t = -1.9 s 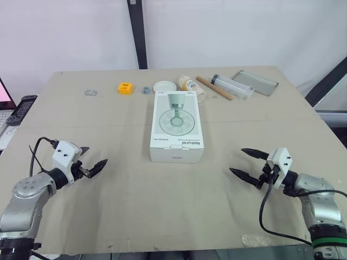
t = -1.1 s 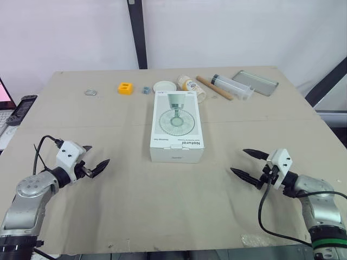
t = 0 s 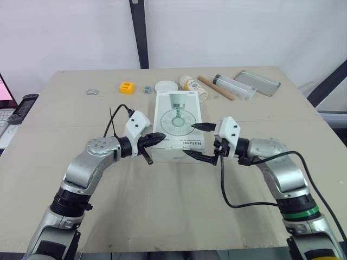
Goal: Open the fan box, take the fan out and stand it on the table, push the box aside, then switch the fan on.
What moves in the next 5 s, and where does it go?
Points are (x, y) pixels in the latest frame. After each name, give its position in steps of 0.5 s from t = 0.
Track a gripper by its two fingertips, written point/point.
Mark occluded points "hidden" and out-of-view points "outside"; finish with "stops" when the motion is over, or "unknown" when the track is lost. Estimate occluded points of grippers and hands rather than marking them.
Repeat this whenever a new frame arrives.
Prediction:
right gripper: (191, 126)/(182, 150) (184, 124)/(175, 149) (183, 124)/(175, 148) (183, 123)/(175, 148) (191, 110)/(181, 136) (193, 111)/(184, 138) (196, 125)/(189, 151) (199, 142)/(194, 167) (203, 159)/(199, 183) (201, 159)/(196, 182) (200, 157)/(195, 180)

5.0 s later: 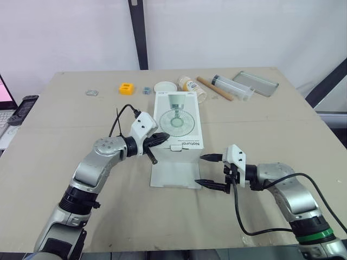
left gripper: (169, 135)/(170, 136) (169, 135)/(170, 136) (169, 135)/(170, 136) (169, 135)/(170, 136) (169, 135)/(170, 136) (169, 135)/(170, 136) (170, 135)/(170, 136) (167, 132)/(168, 133) (154, 118)/(155, 120) (156, 119)/(157, 121) (162, 123)/(162, 125)
right gripper: (200, 157)/(195, 180) (199, 158)/(194, 181) (200, 158)/(194, 181) (200, 158)/(194, 181) (200, 159)/(193, 181) (200, 160)/(194, 183) (201, 162)/(196, 187) (201, 161)/(196, 187) (197, 147)/(192, 172) (192, 144)/(188, 162) (187, 142)/(185, 153)

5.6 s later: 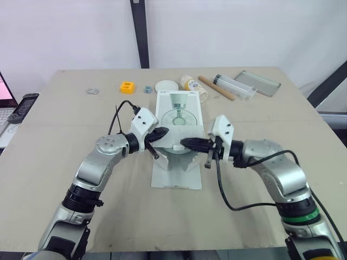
left gripper: (168, 129)/(169, 131) (168, 129)/(169, 131) (168, 129)/(169, 130) (168, 128)/(169, 130) (169, 128)/(169, 130) (169, 128)/(170, 130) (169, 129)/(170, 130) (169, 130)/(170, 131) (172, 139)/(172, 140) (171, 154)/(171, 156) (159, 147)/(160, 149)
right gripper: (181, 141)/(180, 142) (191, 158)/(191, 160) (208, 156)/(207, 158) (205, 145)/(205, 147) (205, 144)/(204, 146) (206, 138)/(205, 140) (207, 124)/(206, 126) (192, 134)/(192, 136) (188, 136)/(188, 138) stops

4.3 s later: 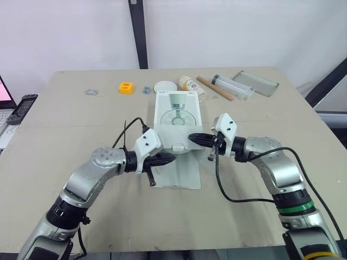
left gripper: (175, 157)/(176, 158) (164, 150)/(165, 152) (153, 143)/(154, 145) (149, 139)/(151, 141) (150, 138)/(152, 140) (149, 140)/(151, 142) (148, 142)/(149, 144) (155, 153)/(156, 155) (167, 170)/(168, 172) (177, 167)/(177, 170) (182, 162)/(181, 166)

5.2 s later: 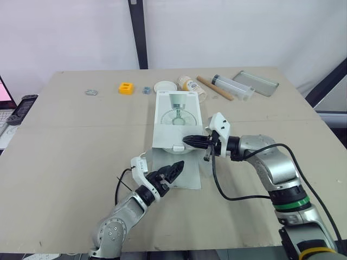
mint green desk fan: (177, 129) (179, 127) (181, 124) (179, 122) (179, 122) (179, 122) (180, 123) (180, 123) (177, 132) (174, 142) (173, 143)
left gripper: (184, 161)/(183, 165) (183, 155)/(182, 160) (180, 149)/(179, 154) (178, 149)/(178, 154) (175, 146)/(174, 151) (177, 141)/(176, 146) (179, 138)/(178, 144) (178, 140)/(177, 144) (175, 152)/(174, 155) (171, 166)/(169, 169) (167, 165)/(165, 169)
right gripper: (183, 139)/(182, 140) (183, 138)/(183, 139) (183, 136)/(183, 138) (191, 125)/(190, 127) (190, 125)/(190, 127) (190, 126)/(190, 128) (190, 126)/(190, 128) (191, 127)/(190, 129) (189, 127)/(188, 129) (186, 126)/(185, 128) (185, 126)/(184, 128)

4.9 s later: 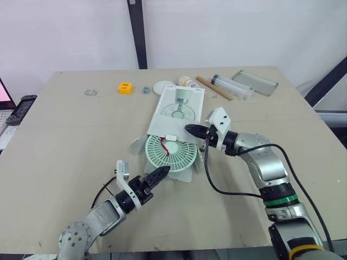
mint green desk fan: (173, 143) (173, 143) (174, 143) (175, 143) (174, 146) (167, 164) (168, 167) (167, 168) stops
left gripper: (170, 166)/(168, 171) (156, 158)/(153, 164) (161, 152)/(158, 159) (165, 153)/(162, 159) (163, 158)/(159, 164) (152, 179)/(150, 184) (156, 182)/(152, 188) (143, 187)/(144, 190) (117, 178)/(129, 187) (102, 144)/(115, 170) (126, 185)/(130, 164)
right gripper: (185, 126)/(184, 128) (184, 127)/(183, 128) (185, 127)/(184, 128) (185, 127)/(185, 128) (186, 127)/(185, 128) (187, 128)/(186, 129) (186, 128)/(185, 129) (186, 128)/(185, 130) (187, 128)/(187, 131) (200, 141)/(197, 165) (205, 151)/(204, 182)

